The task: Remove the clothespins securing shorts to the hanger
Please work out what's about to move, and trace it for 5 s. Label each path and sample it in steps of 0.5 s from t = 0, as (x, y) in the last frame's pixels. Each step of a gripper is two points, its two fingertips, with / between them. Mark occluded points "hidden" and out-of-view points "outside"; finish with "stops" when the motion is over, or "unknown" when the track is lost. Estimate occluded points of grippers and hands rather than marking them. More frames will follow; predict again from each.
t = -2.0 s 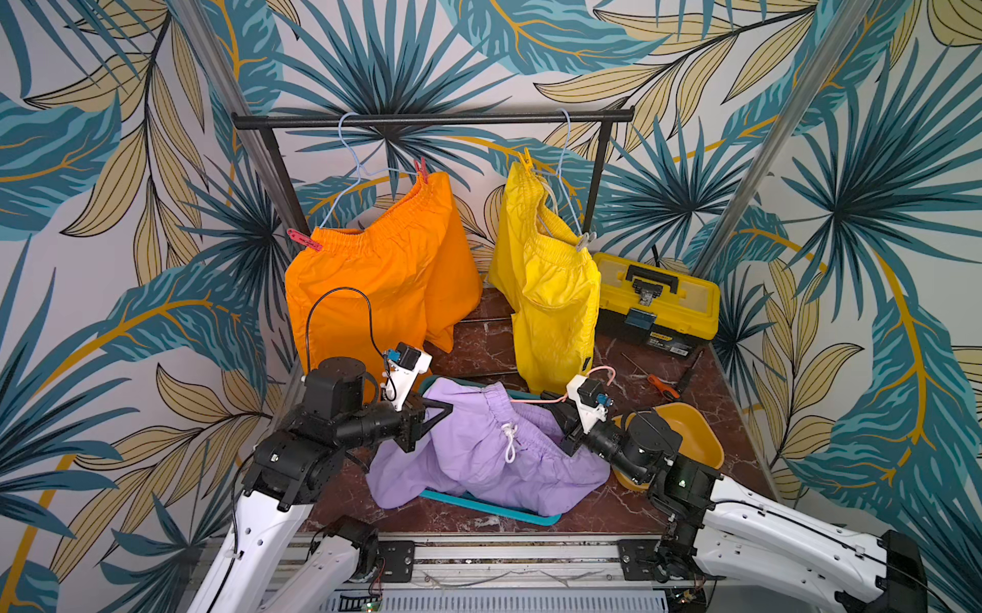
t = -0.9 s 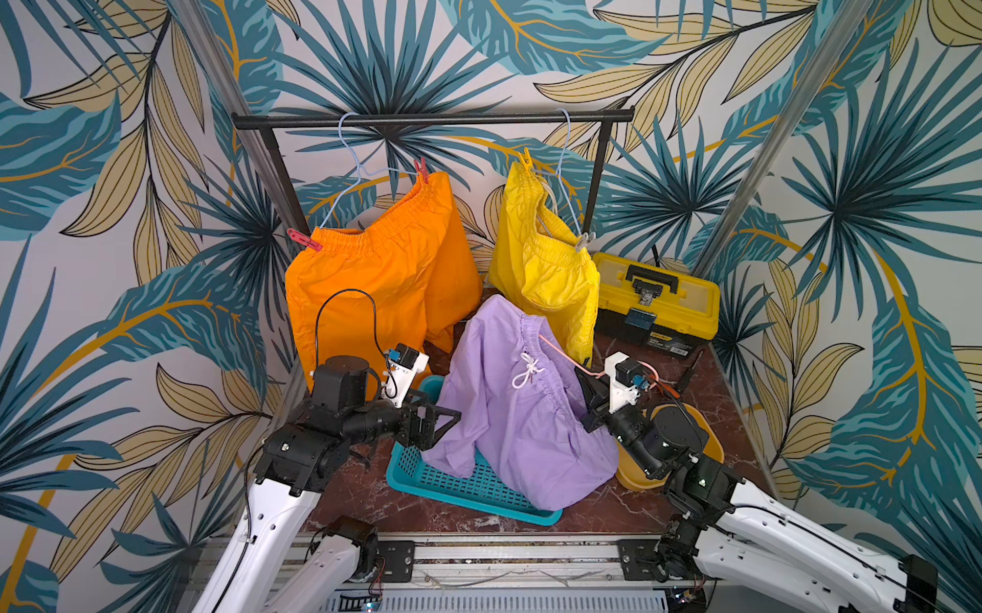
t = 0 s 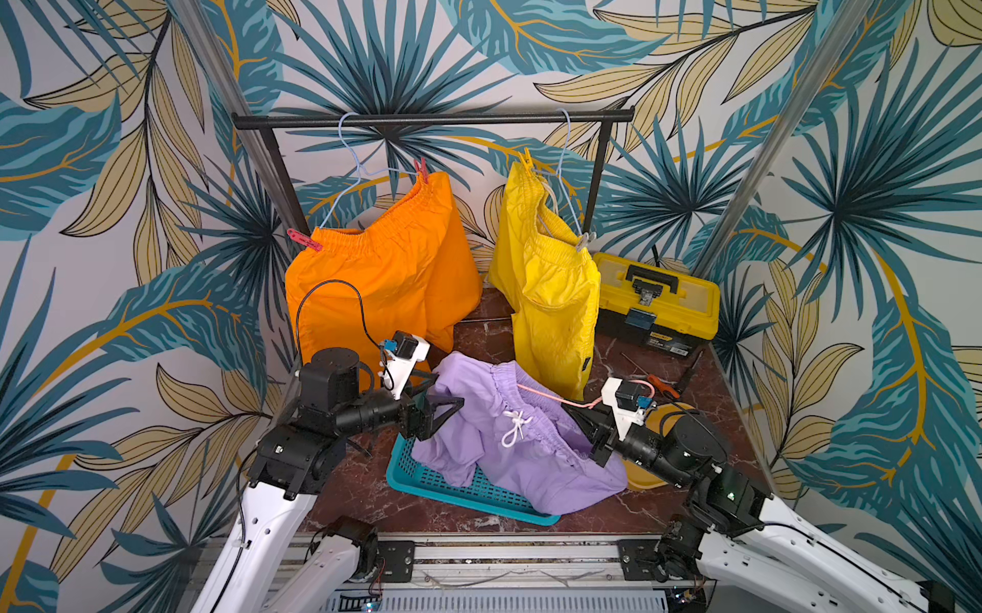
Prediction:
purple shorts: (514, 437) (514, 437) (512, 434) (510, 432) (505, 434) (497, 439) (489, 444) (485, 447) (484, 448) (488, 450) (491, 453)
pink hanger: (555, 408) (557, 408) (577, 397) (597, 387) (593, 370) (575, 349) (557, 327) (559, 329) (574, 346) (577, 356) (577, 360)
robot's left gripper: (439, 377)/(462, 400) (447, 381)/(458, 391) (438, 373)/(439, 374) (407, 359)/(408, 359) (406, 329)/(407, 329) (402, 365)/(403, 365) (412, 394)/(413, 394) (417, 406)/(456, 410) (419, 364)/(459, 375) (446, 412)/(469, 413) (471, 452)/(494, 455)
robot's right gripper: (562, 402)/(563, 402) (563, 405)/(563, 404) (579, 387)/(580, 386) (605, 387)/(605, 386) (617, 392)/(618, 392) (584, 366)/(584, 366) (550, 341)/(551, 341) (564, 328)/(565, 328) (596, 353)/(596, 353) (592, 364)/(593, 363) (590, 366)/(591, 366)

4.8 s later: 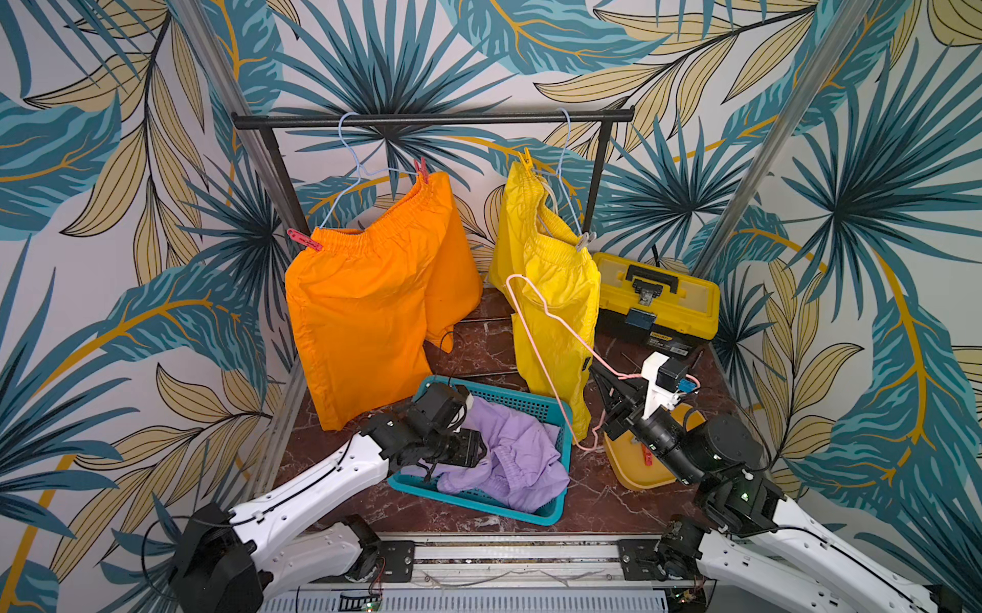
pink hanger: (577, 360) (577, 360) (568, 367) (558, 413) (552, 433) (549, 440) (549, 440) (549, 443) (546, 452) (539, 446) (530, 433)
robot's left gripper: (463, 449)/(485, 452) (474, 451)/(506, 458) (461, 362)/(501, 379) (443, 358)/(481, 391) (456, 388)/(488, 422) (470, 413)/(484, 429) (472, 414)/(486, 428) (468, 410)/(487, 436) (455, 405)/(479, 448) (479, 433)/(486, 455) (485, 448)/(485, 450)
robot's right gripper: (591, 366)/(591, 366) (591, 366)/(592, 365) (590, 369)/(590, 368) (563, 403)/(563, 402) (549, 427)/(549, 427) (538, 431)/(538, 430) (539, 430)/(539, 429) (539, 431)/(539, 430) (540, 436)/(540, 435) (539, 445)/(539, 445) (539, 451)/(540, 434)

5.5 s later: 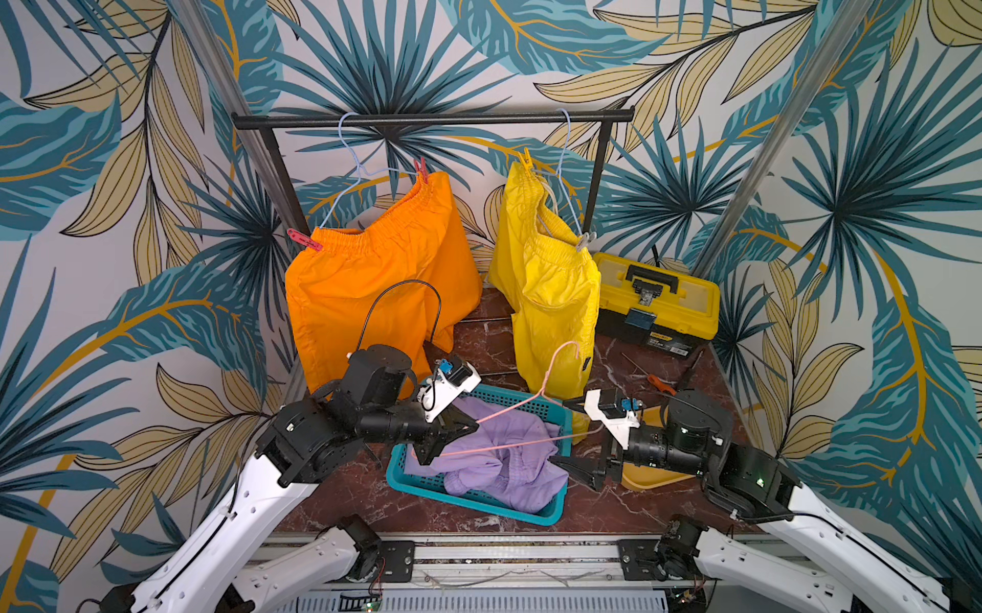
pink hanger: (522, 420) (471, 318) (410, 235) (451, 196) (458, 178) (459, 182) (454, 199) (448, 205) stops
robot's left gripper: (475, 424)/(476, 425) (420, 367)/(422, 369) (344, 323)/(347, 324) (435, 254)/(437, 255) (441, 220)/(443, 220) (444, 234)/(448, 234) (409, 250)/(460, 256) (342, 294)/(400, 290) (356, 291)/(408, 288) (485, 236)/(532, 237) (537, 197)/(583, 196)
robot's right gripper: (551, 457)/(563, 403) (573, 421)/(605, 382) (567, 414)/(600, 377) (562, 409)/(595, 373) (559, 411)/(592, 375) (556, 410)/(589, 375) (558, 407)/(592, 373) (564, 403)/(599, 370) (581, 391)/(622, 365) (586, 394)/(627, 371) (579, 399)/(619, 376)

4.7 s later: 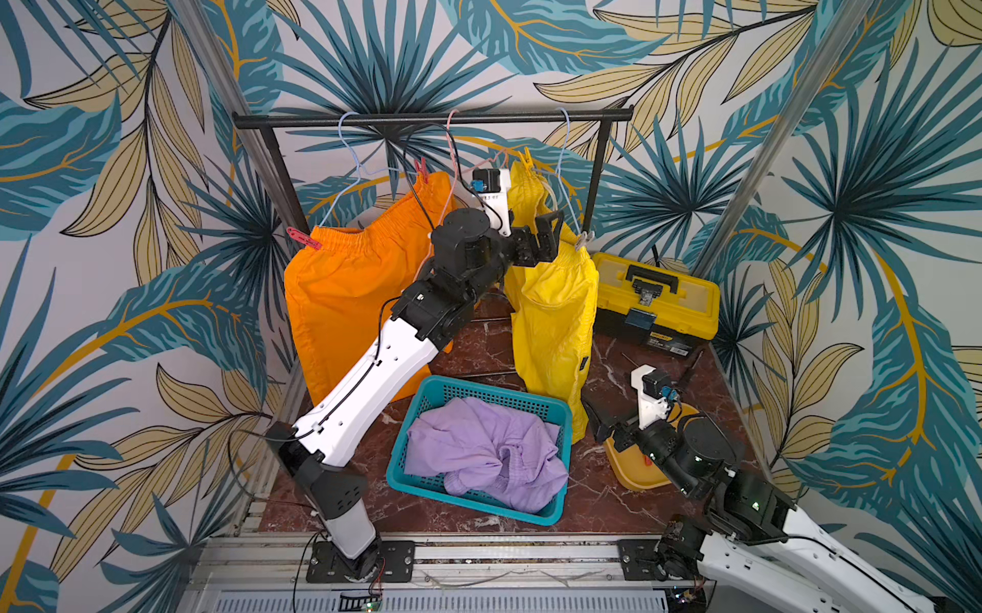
pink hanger: (447, 205) (450, 205) (457, 207) (459, 214) (452, 208) (442, 211) (431, 222) (417, 221) (424, 220) (444, 223) (460, 225)
yellow shorts: (546, 291) (546, 291) (542, 287) (531, 264) (552, 246) (550, 247) (542, 256) (544, 259) (533, 271) (511, 291) (490, 308)
light blue hanger: (555, 190) (555, 190) (554, 185) (573, 184) (578, 175) (565, 178) (545, 185) (534, 181) (522, 198) (505, 231) (482, 258)
yellow clothespin: (526, 159) hidden (520, 150) (569, 138) (593, 112) (592, 108) (585, 118) (587, 114) (577, 132) (556, 171) (534, 200)
grey clothespin: (582, 241) (582, 241) (578, 242) (557, 254) hidden hidden hidden hidden hidden hidden hidden
black clothes rack: (437, 238) (437, 238) (437, 238) (440, 240) (438, 238) (440, 241) (443, 246) (440, 247) (442, 249) (451, 252) (457, 254)
robot's left gripper: (514, 212)/(561, 212) (543, 185)/(589, 185) (557, 183)/(581, 183) (577, 184)/(579, 184) (582, 182)/(583, 182) (565, 175)/(567, 175) (544, 191)/(546, 192) (525, 187)/(528, 189) (552, 194)/(554, 195) (517, 219)/(519, 220) (488, 259)/(490, 261)

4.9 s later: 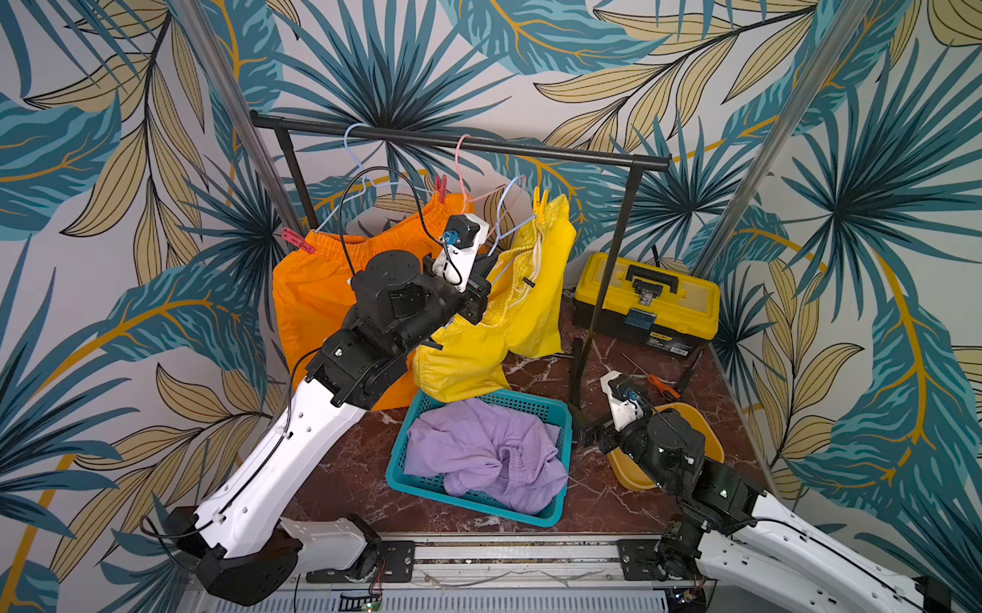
yellow shorts: (494, 306) (475, 316) (457, 325) (454, 381) (455, 422) (456, 446) (460, 443) stops
light blue hanger: (491, 257) (446, 262) (402, 266) (420, 316) (451, 385) (469, 424) (475, 417) (483, 416) stops
yellow clothespin: (540, 202) (512, 192) (484, 182) (504, 256) (521, 349) (531, 404) (535, 403) (544, 404) stops
grey clothespin: hidden hidden (327, 369) (345, 400) (376, 436) (394, 458) hidden (407, 431) stops
robot's left gripper: (494, 256)/(495, 257) (446, 259)/(448, 261) (404, 263)/(406, 265) (435, 329)/(437, 331) (467, 414)/(468, 416) (468, 428)/(469, 429) (475, 416)/(476, 418) (478, 412)/(479, 414) (477, 422)/(478, 424) stops
robot's right gripper: (570, 405)/(609, 380) (567, 406)/(606, 381) (564, 408)/(601, 383) (569, 405)/(609, 380) (559, 420)/(590, 385) (538, 420)/(556, 389) (546, 395)/(554, 368) (543, 408)/(545, 386) (550, 406)/(549, 390) (550, 400)/(547, 387) (553, 411)/(550, 399)

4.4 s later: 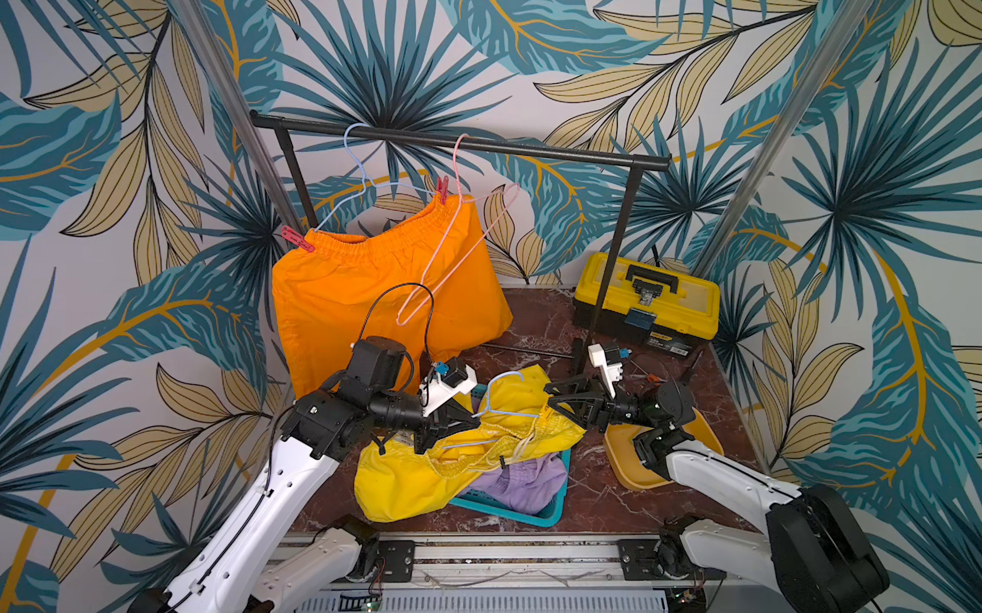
robot's right gripper: (549, 400)/(546, 386) (552, 409)/(549, 396) (554, 413)/(552, 403) (551, 411)/(550, 406) (557, 407)/(557, 402) (563, 395)/(564, 392) (562, 399)/(567, 383) (561, 391)/(565, 369) (558, 413)/(564, 404) (553, 416)/(558, 407) (561, 411)/(566, 396)

